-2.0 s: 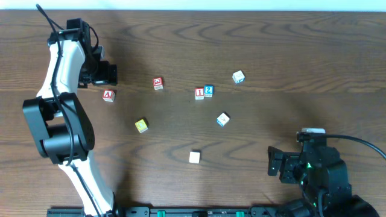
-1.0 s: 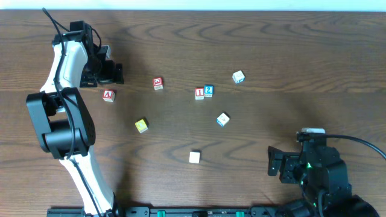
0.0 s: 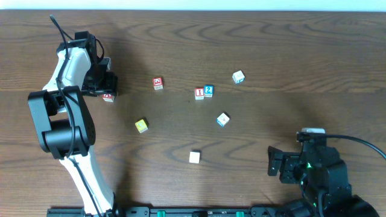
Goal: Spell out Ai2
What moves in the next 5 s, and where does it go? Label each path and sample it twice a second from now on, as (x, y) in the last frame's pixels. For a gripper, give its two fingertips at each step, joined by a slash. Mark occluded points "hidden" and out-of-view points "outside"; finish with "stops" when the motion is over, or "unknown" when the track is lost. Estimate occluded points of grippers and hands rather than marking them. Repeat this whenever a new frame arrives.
red letter A block: (109, 95) (108, 96) (107, 97) (107, 97) (109, 90) (136, 77) (172, 75) (187, 84) (187, 90) stops
robot's left gripper: (97, 95)/(115, 94) (100, 95)/(112, 95) (102, 95)/(111, 95) (103, 96)/(110, 96) (103, 95)/(109, 94) (132, 70)/(139, 70) (169, 69)/(176, 68) (185, 85)/(192, 85) (183, 90)/(190, 90) (184, 92)/(190, 92) (186, 92)/(193, 92)

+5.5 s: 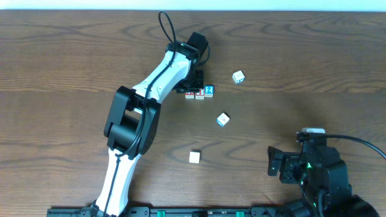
robot's left gripper: (187, 91)/(194, 91) (185, 91)/(195, 91) (185, 83)/(197, 83) (193, 71)/(195, 71) (177, 80)/(177, 80) (179, 87)/(179, 87) (181, 95)/(181, 95) (183, 91)/(184, 91) (185, 90)/(186, 90) (180, 89)/(181, 90) (118, 36)/(149, 27)

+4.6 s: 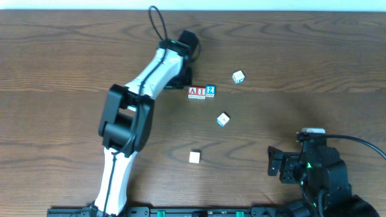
robot's left gripper: (174, 86)/(175, 86) (111, 30)/(144, 20) (74, 64)/(116, 61) (49, 138)/(90, 129) (78, 143)/(111, 136) stops
robot's right gripper: (269, 148)/(304, 149) (269, 148)/(304, 149) (269, 148)/(304, 149) (269, 148)/(304, 149) (269, 148)/(304, 149) (269, 148)/(304, 149) (269, 148)/(304, 149) (269, 133)/(305, 127) (275, 148)/(310, 141) (267, 154)/(299, 149) (267, 154)/(299, 149)

